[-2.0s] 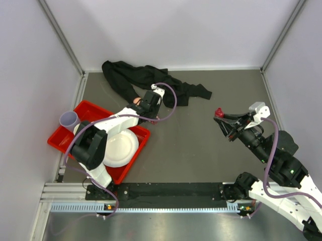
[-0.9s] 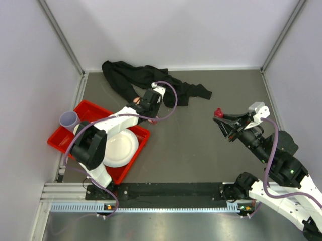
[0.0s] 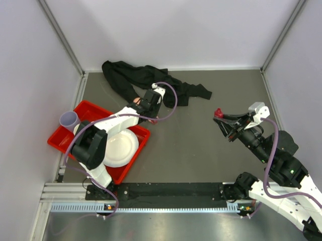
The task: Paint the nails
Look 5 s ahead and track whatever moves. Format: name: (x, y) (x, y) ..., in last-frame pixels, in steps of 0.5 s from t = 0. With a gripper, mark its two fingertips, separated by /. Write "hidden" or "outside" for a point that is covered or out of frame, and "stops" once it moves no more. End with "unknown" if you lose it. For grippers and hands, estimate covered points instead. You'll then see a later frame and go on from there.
red nail polish bottle: (218, 113) (218, 113) (218, 113) (218, 113) (218, 113) (217, 114) (202, 124) (195, 129) stops
white polish cap with brush: hidden hidden hidden hidden hidden hidden (172, 100) (178, 106) (184, 112) (183, 115) (183, 116)
robot's left gripper: (151, 114)/(153, 115) (151, 115)/(153, 116) (151, 116)/(153, 116) (152, 116)/(153, 117) (153, 117)/(154, 118) (157, 108)/(159, 108) (165, 95)/(167, 96) (178, 105)/(179, 106) (181, 108)/(182, 110) (180, 112)/(181, 113) (180, 113)/(181, 114)
robot's right gripper: (215, 116)/(218, 114) (215, 116)/(218, 114) (215, 116)/(218, 114) (215, 116)/(218, 114) (215, 116)/(218, 114) (214, 116)/(217, 114) (199, 126)/(201, 124) (192, 134)/(193, 131) stops

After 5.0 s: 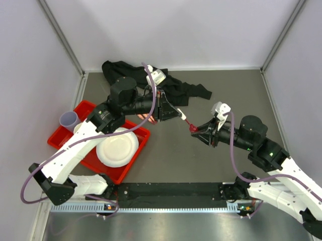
white polish cap with brush: (183, 116) (184, 117) (184, 116) (184, 116) (185, 118) (186, 118) (187, 119) (188, 120) (189, 121) (192, 123) (193, 125)
robot's left gripper: (180, 113)/(181, 114) (181, 114)/(182, 115) (181, 113)/(182, 114) (181, 113)/(182, 114) (182, 115)/(183, 116) (183, 115)/(184, 116) (184, 115)/(185, 116) (184, 116)/(185, 117) (187, 119)/(188, 120) (190, 121)/(191, 122) (192, 122)/(193, 123)

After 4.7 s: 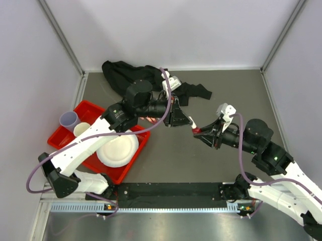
red nail polish bottle: (196, 131) (195, 134) (194, 139) (196, 132) (202, 114) (203, 105) (203, 104) (203, 111) (205, 123) (201, 131) (203, 115)
white polish cap with brush: (193, 124) (192, 127) (192, 130) (195, 123) (200, 105) (201, 97) (201, 95) (202, 101) (204, 112) (200, 122) (202, 105)
robot's left gripper: (191, 122)/(192, 123) (192, 124)/(192, 126) (194, 130)/(193, 132) (190, 122)/(189, 131) (174, 100)/(182, 107) (185, 94)/(197, 99) (194, 95)/(203, 98) (202, 97)/(205, 99) (209, 116)/(209, 117) (205, 130)/(200, 140) (186, 99)/(194, 111)
robot's right gripper: (195, 133)/(196, 130) (192, 136)/(194, 133) (191, 142)/(191, 139) (193, 133)/(193, 130) (198, 115)/(200, 112) (201, 106)/(203, 104) (201, 106)/(203, 104) (201, 107)/(203, 105) (201, 123)/(202, 120) (197, 138)/(197, 135) (201, 115)/(203, 112)

